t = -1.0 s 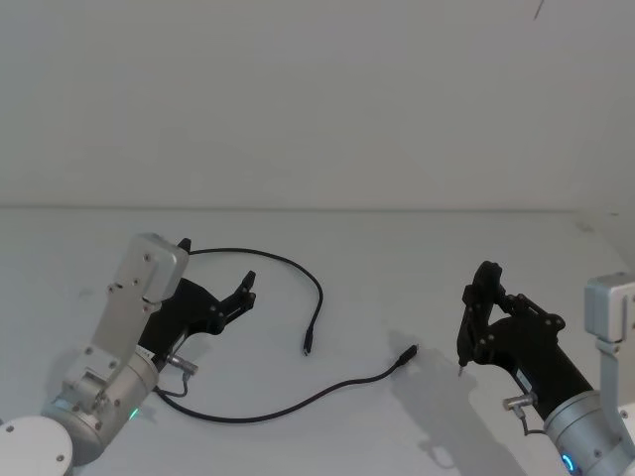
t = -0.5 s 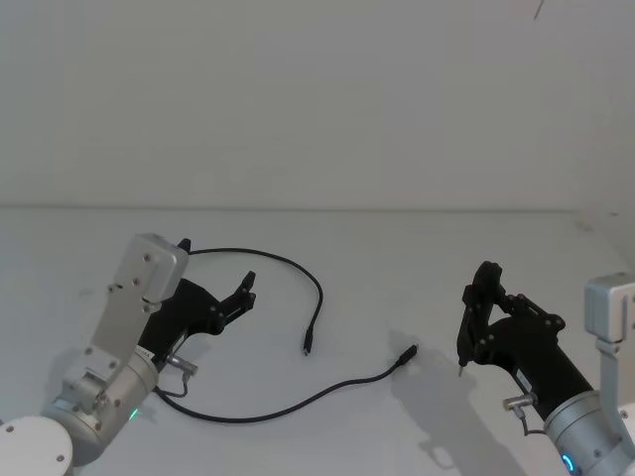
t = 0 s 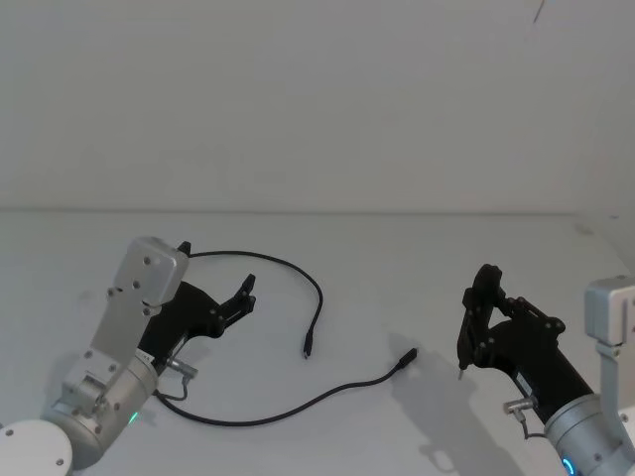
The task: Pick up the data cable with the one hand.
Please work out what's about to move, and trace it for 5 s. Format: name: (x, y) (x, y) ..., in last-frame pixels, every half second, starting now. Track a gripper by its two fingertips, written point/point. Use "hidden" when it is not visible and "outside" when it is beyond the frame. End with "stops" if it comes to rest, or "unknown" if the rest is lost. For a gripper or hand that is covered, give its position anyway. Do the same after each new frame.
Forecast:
black electric test pen: (476, 317) (476, 317) (476, 317) (476, 317) (476, 317) (476, 317) (476, 317) (476, 317) (476, 316) (476, 315) (478, 294)
robot's left gripper: (190, 242)/(253, 276) (197, 245)/(259, 281) (228, 268)/(282, 313) (269, 313)/(313, 366) (306, 355)/(343, 409) (322, 359)/(361, 408) (335, 369)/(376, 416) (349, 380)/(380, 416) (359, 392)/(372, 406) (363, 398)/(365, 401) (360, 393)/(363, 397)
robot's right gripper: (471, 290)/(490, 285) (471, 290)/(490, 285) (471, 290)/(490, 285) (471, 290)/(490, 285) (471, 290)/(490, 285) (471, 290)/(490, 285) (471, 290)/(490, 285) (471, 290)/(490, 285) (471, 290)/(490, 285) (471, 290)/(490, 285) (476, 266)/(495, 262)

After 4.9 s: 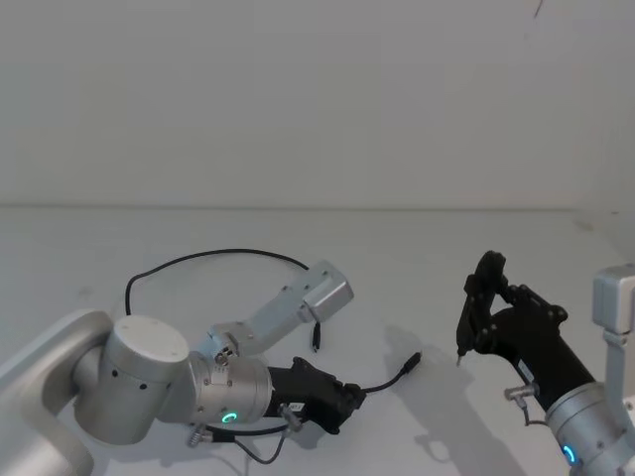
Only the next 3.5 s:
black data cable: (258, 343) (252, 336) stops
black electric test pen: (477, 304) (480, 254) (480, 233) (474, 239) (461, 247) (452, 253) (449, 255) (446, 258)
robot's left gripper: (361, 396)/(364, 399) (353, 375)/(356, 379) (350, 366)/(353, 369) stops
robot's right gripper: (474, 277)/(493, 272) (480, 225)/(500, 221) (480, 206)/(499, 203) (474, 207)/(493, 205) (461, 216)/(479, 214) (452, 223)/(470, 221) (448, 228)/(466, 226) (445, 229)/(462, 227)

